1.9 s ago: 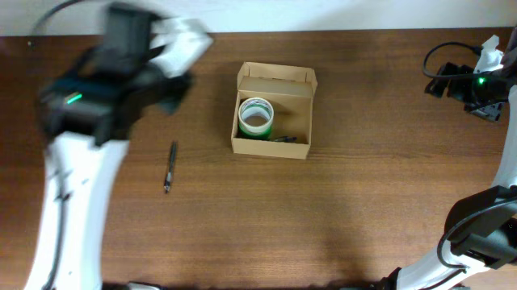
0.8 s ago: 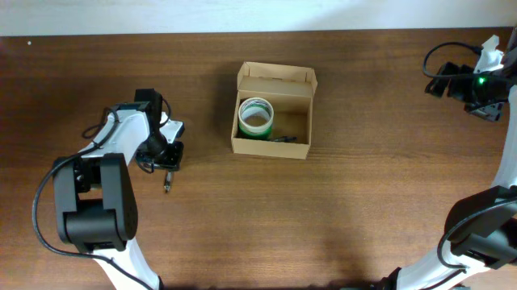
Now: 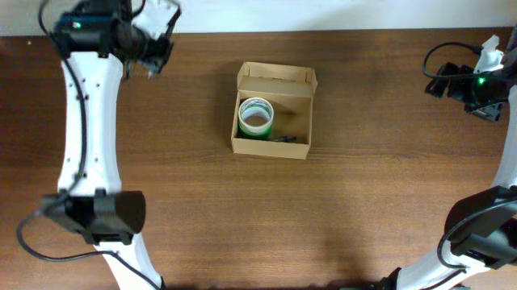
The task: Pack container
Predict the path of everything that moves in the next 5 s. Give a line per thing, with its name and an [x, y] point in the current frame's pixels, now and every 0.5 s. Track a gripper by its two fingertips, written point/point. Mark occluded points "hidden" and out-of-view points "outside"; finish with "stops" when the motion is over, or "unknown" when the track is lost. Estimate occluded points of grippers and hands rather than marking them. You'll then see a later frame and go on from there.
black pen: [155, 55] hidden [267, 135] [268, 136] [270, 138] stops
robot's left gripper: [168, 45]/[169, 45] [261, 103]/[261, 103] [272, 131]/[272, 132] [272, 133]/[272, 133] [274, 129]/[274, 139] [275, 104]/[280, 129] [126, 15]/[154, 25] [164, 70]/[164, 70] [216, 87]/[216, 87] [233, 91]/[233, 91] [239, 71]/[239, 71]
robot's right gripper: [428, 89]/[464, 106] [428, 89]/[464, 106] [428, 89]/[464, 106] [428, 89]/[464, 106] [428, 89]/[464, 106] [428, 89]/[464, 106] [426, 80]/[462, 96] [409, 69]/[409, 69] [341, 91]/[341, 91] [317, 103]/[317, 103] [308, 81]/[308, 81]

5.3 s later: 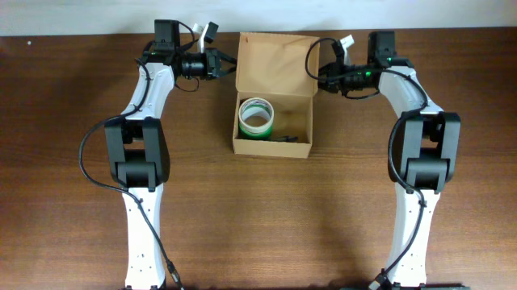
cardboard box with hinged lid: [275, 96] [275, 100] [273, 123] stops
robot's left gripper: [242, 64]/[242, 64] [242, 61]/[242, 61] [238, 86]/[238, 86] [221, 90]/[221, 90] [240, 128]/[240, 128] [241, 133]/[241, 133] [229, 101]/[231, 102] [102, 54]/[110, 56] [96, 141]/[137, 143] [96, 164]/[149, 166] [96, 165]/[149, 166]
robot's right gripper: [306, 79]/[306, 79] [311, 60]/[311, 60] [303, 87]/[303, 87] [327, 110]/[327, 110] [316, 123]/[316, 123] [309, 143]/[309, 143] [319, 115]/[319, 115] [398, 72]/[398, 72] [437, 191]/[463, 190] [435, 224]/[500, 227] [435, 225]/[500, 227]

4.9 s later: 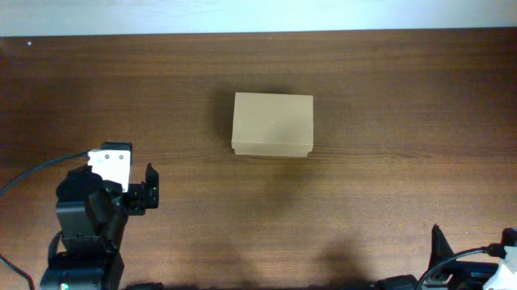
robot's left gripper: [96, 165]/[149, 166] [97, 165]/[149, 167] [97, 166]/[149, 167] [97, 166]/[149, 167] [97, 166]/[149, 168] [90, 163]/[144, 163] [82, 168]/[140, 160] [106, 174]/[156, 169] [117, 181]/[164, 179] stops
robot's right gripper: [435, 225]/[500, 227] [436, 177]/[496, 192] [390, 178]/[435, 185] [383, 182]/[426, 188] stops

